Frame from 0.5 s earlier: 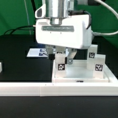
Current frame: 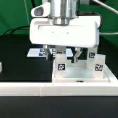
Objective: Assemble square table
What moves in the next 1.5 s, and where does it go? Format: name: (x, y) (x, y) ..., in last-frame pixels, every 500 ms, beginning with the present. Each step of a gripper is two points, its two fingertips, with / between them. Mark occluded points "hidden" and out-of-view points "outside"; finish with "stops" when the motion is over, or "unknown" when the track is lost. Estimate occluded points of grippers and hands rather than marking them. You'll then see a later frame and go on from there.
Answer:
gripper: (51, 60)/(72, 63) (50, 61)/(72, 62) (53, 61)/(67, 62) (55, 61)/(65, 61)

